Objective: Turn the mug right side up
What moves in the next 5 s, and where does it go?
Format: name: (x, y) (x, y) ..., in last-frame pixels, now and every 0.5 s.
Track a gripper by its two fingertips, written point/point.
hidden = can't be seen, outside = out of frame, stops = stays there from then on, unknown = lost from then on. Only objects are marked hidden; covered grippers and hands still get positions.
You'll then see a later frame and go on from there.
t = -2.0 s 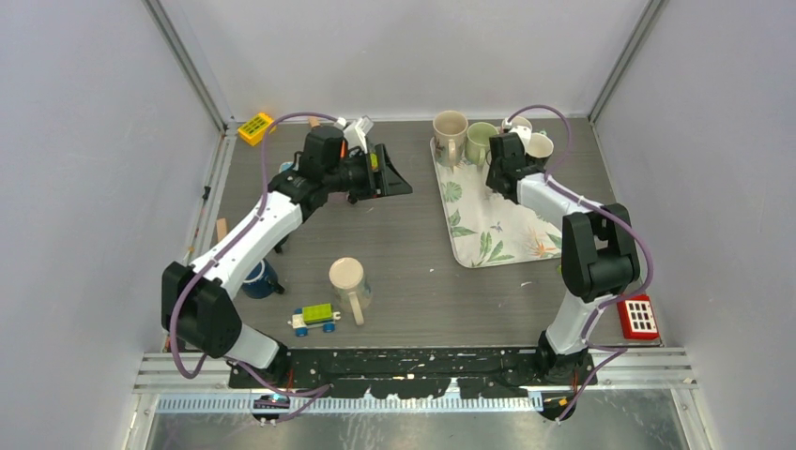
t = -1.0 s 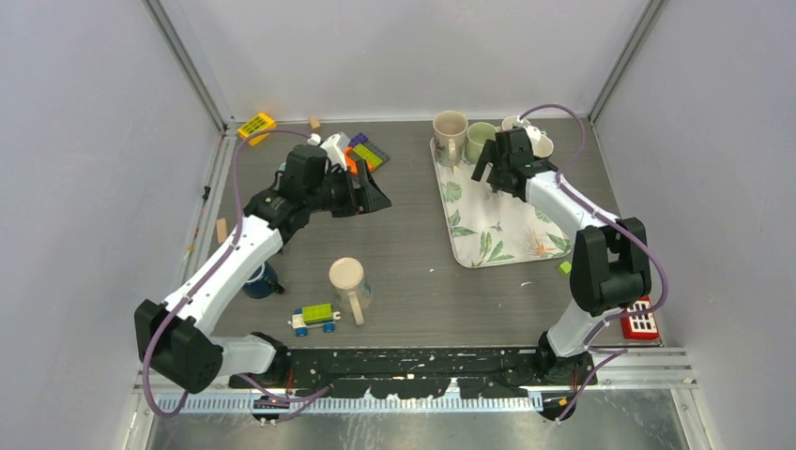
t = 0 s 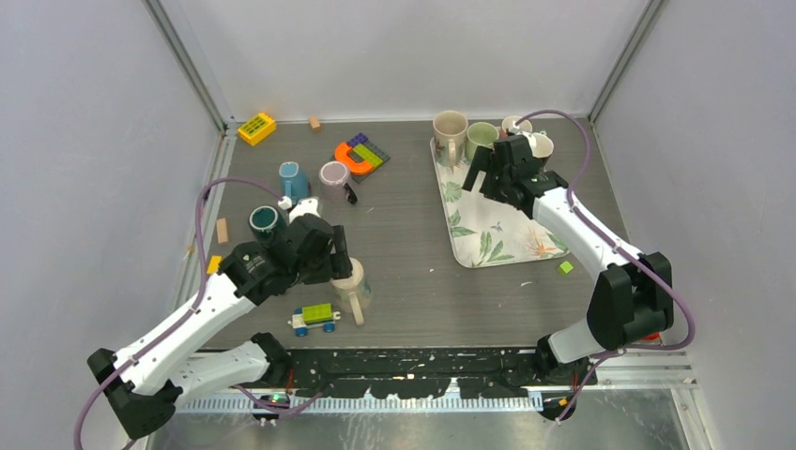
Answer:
tall cream patterned mug: (351, 285) (351, 285) (351, 285) (351, 285) (351, 285) (351, 277) (350, 264) (349, 250) (347, 241) stops
robot's left gripper: (318, 269)/(351, 265) (319, 285)/(354, 281) (321, 294)/(357, 291) (333, 301)/(366, 300) (343, 301)/(361, 300) (351, 296)/(361, 295) (350, 284)/(360, 283) (349, 274)/(358, 273) (343, 264)/(353, 262) (340, 263)/(355, 261) (339, 248)/(354, 247)

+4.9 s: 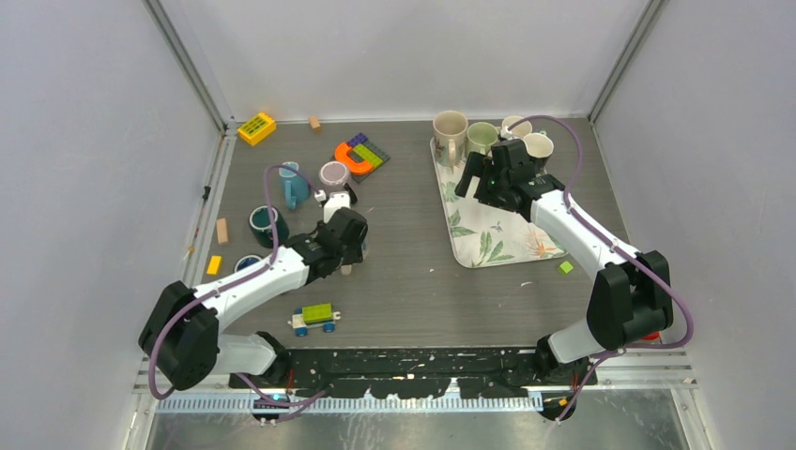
tall cream patterned mug: (347, 236) (347, 232) (348, 231) hidden hidden (348, 226) (357, 203) (365, 177) (371, 160) (379, 146) (386, 143)
robot's left gripper: (340, 250)/(355, 248) (339, 245)/(351, 244) (339, 244)/(350, 243) (339, 245)/(348, 245) (339, 243)/(346, 242) (338, 240)/(345, 240) (349, 217)/(356, 216) (357, 197)/(364, 195) (367, 181)/(372, 178) (381, 167)/(384, 163) (390, 165)/(391, 161)
robot's right gripper: (457, 191)/(490, 200) (456, 192)/(489, 201) (456, 192)/(489, 202) (456, 192)/(488, 202) (455, 193)/(488, 202) (452, 192)/(484, 203) (430, 193)/(460, 203) (409, 190)/(430, 202) (396, 183)/(405, 200) (391, 180)/(395, 194) (387, 170)/(387, 180)

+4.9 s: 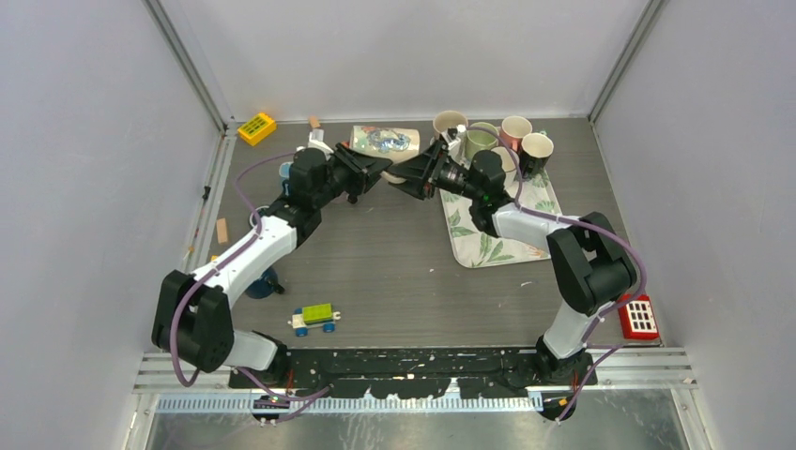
tall cream patterned mug: (386, 143) (388, 142) (390, 146) (408, 163) (425, 181) (428, 184) (429, 181) (431, 182) (432, 184) (464, 201) (472, 200)
robot's left gripper: (388, 166)/(390, 161) (393, 162)/(393, 157) (396, 170)/(397, 165) (405, 192)/(409, 175) (404, 202)/(410, 183) (395, 214)/(407, 195) (388, 215)/(400, 195) (383, 216)/(395, 195) (380, 219)/(393, 199) (373, 216)/(391, 198) (369, 213)/(388, 199)
robot's right gripper: (387, 170)/(388, 181) (386, 169)/(386, 174) (388, 176)/(389, 180) (402, 194)/(407, 197) (421, 212)/(427, 214) (424, 213)/(431, 216) (426, 206)/(433, 208) (428, 206)/(434, 209) (431, 208)/(437, 210) (465, 213)/(473, 214) (468, 198)/(476, 199)

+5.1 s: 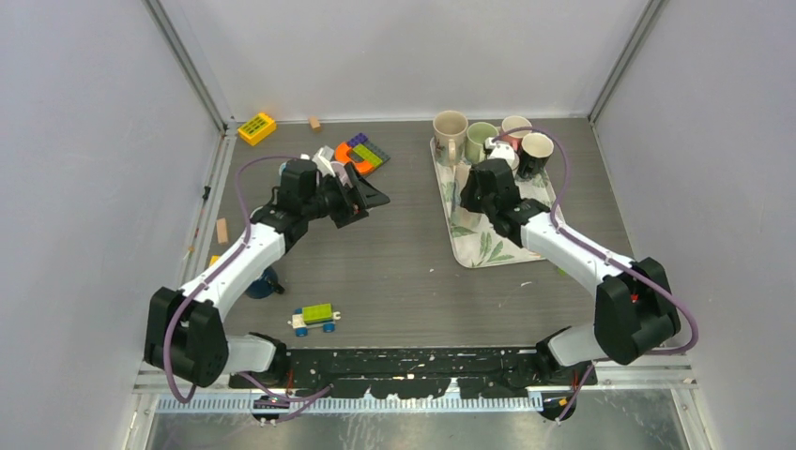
tall cream patterned mug: (471, 198) (465, 185) (466, 185) (467, 185) (471, 183) (471, 177) (469, 172) stops
robot's left gripper: (368, 212)/(387, 198) (366, 215)/(386, 203) (365, 219)/(385, 206) (362, 224)/(382, 212) (359, 227)/(379, 216) (357, 229)/(377, 219) (356, 229)/(377, 219) (354, 229)/(375, 219) stops
robot's right gripper: (464, 193)/(472, 194) (454, 193)/(461, 194) (453, 197)/(460, 198) (453, 200)/(460, 201) (458, 201)/(465, 202) (457, 196)/(464, 196) (453, 190)/(460, 191) (447, 196)/(466, 198) (453, 209)/(478, 212) (465, 194)/(483, 197) (461, 195)/(482, 200)

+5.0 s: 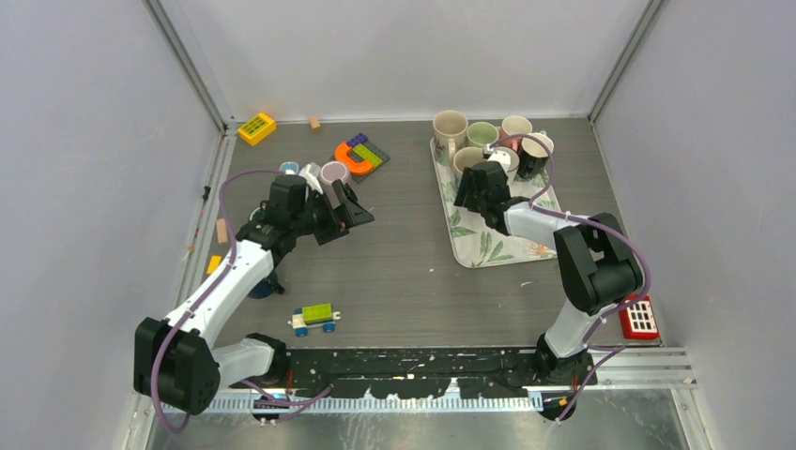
pink mug with black handle: (336, 180) (336, 180) (336, 180) (336, 180) hidden hidden hidden hidden hidden (340, 165) (354, 147)
robot's left gripper: (348, 230)/(371, 217) (339, 228)/(363, 214) (323, 222)/(349, 205) (318, 206)/(346, 189) (321, 198)/(349, 182) (330, 193)/(354, 181) (327, 206)/(341, 199) (332, 201)/(343, 196) (333, 198)/(341, 195) (337, 197)/(341, 196) (354, 171)/(357, 169)
robot's right gripper: (460, 195)/(482, 200) (460, 190)/(492, 199) (468, 201)/(501, 212) (471, 201)/(504, 212) (466, 194)/(500, 204) (463, 194)/(496, 204) (461, 195)/(494, 204) (460, 196)/(493, 205) (460, 196)/(493, 205) (454, 199)/(486, 208) (422, 182)/(444, 196)

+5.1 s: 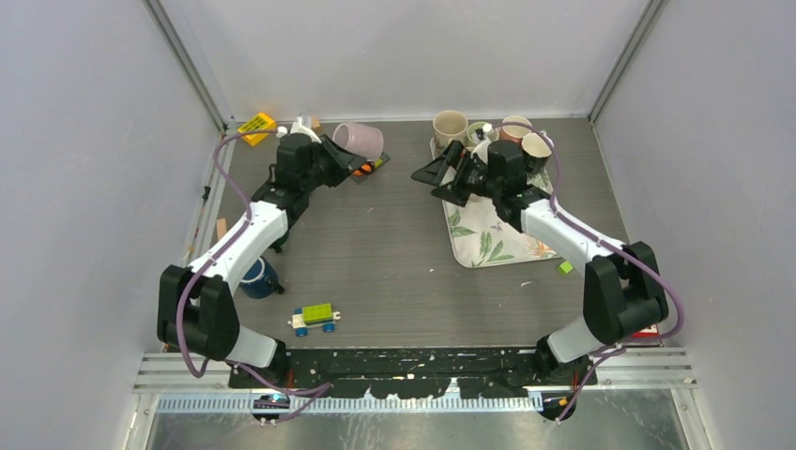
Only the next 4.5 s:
pink mug with black handle: (358, 142) (379, 122) (385, 119) (385, 120) (398, 146) (416, 178) (438, 201) hidden hidden hidden
robot's left gripper: (360, 162)/(363, 159) (380, 145)/(381, 143) (386, 143)/(387, 141) (387, 143)/(388, 141) (388, 169)/(392, 155) (377, 190)/(389, 175) (369, 203)/(385, 190) (366, 207)/(384, 195) (366, 209)/(383, 198) (366, 214)/(383, 205)
robot's right gripper: (413, 176)/(431, 191) (388, 154)/(392, 165) (383, 151)/(383, 155) (382, 152)/(383, 155) (386, 174)/(390, 176) (412, 206)/(417, 207) (447, 234)/(453, 235) (479, 259)/(486, 259) (495, 244)/(502, 246) (514, 227)/(521, 230)

